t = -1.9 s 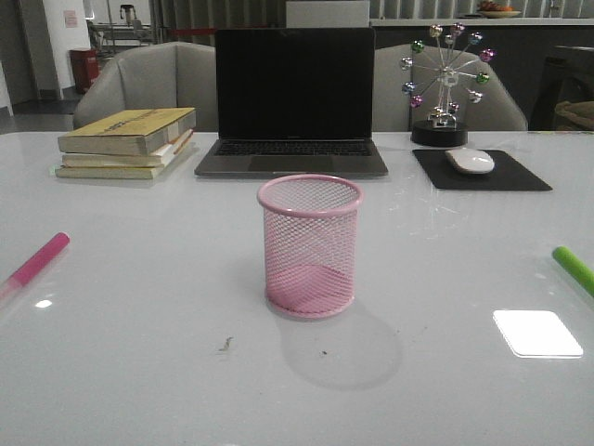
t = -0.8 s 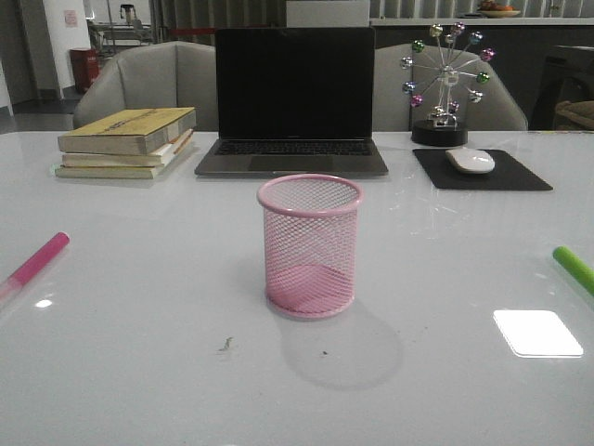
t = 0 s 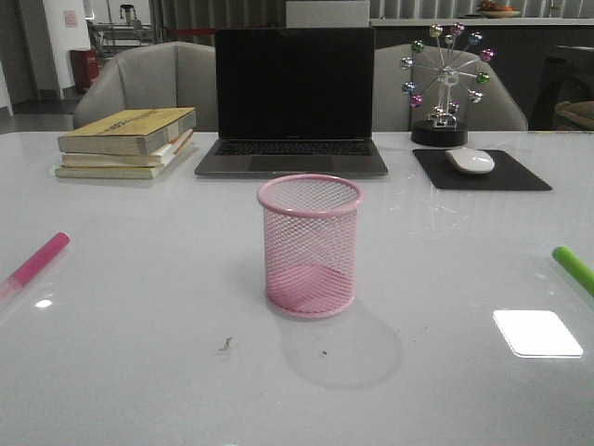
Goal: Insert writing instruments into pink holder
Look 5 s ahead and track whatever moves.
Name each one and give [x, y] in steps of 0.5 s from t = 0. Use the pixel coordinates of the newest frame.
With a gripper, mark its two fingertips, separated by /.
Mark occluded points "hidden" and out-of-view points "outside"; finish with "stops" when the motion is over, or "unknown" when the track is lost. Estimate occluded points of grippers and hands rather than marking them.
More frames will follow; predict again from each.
green highlighter pen: [583, 276] [583, 276] [583, 276] [583, 276] [587, 275] [591, 258] [565, 156] [436, 96] [328, 128] [307, 201] [303, 224]
robot's right gripper: outside outside outside outside [577, 280]/outside [592, 281]/outside [560, 131]/[592, 130] outside [297, 63]/[326, 58] [280, 150]/[321, 137] [393, 60]/[443, 52]

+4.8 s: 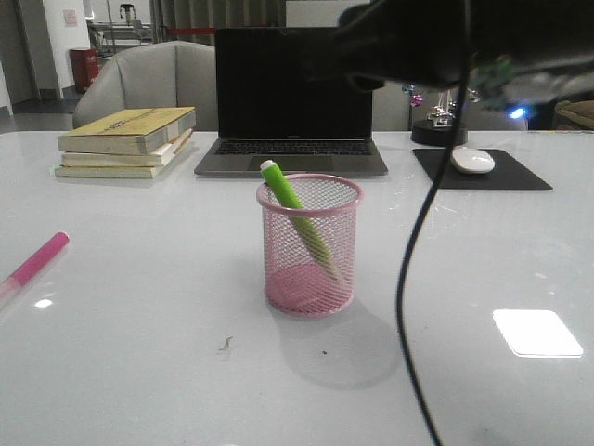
pink highlighter pen: [32, 267] [32, 267] [32, 267] [32, 267] [32, 267] [30, 267] [9, 268] [23, 201] [66, 27] [281, 59] [313, 110]
robot's left gripper: outside outside outside outside outside/[50, 248] [15, 249]/[68, 251] [31, 250]/[52, 251] [32, 202]/[50, 203] outside outside [338, 86]/[360, 85]
robot's right gripper: [322, 64]/[369, 56] [586, 63]/outside outside outside outside outside outside outside stops

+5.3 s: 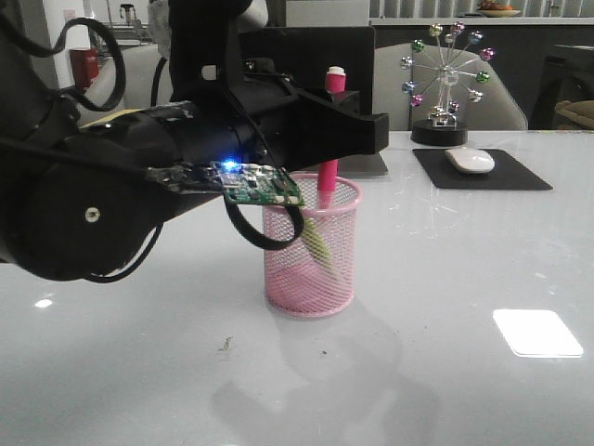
pink highlighter pen: [330, 141] [321, 227] stops
robot's left gripper: [338, 110]/[362, 109] [334, 117]/[379, 118] [292, 22]/[340, 28] outside outside outside outside outside outside outside outside

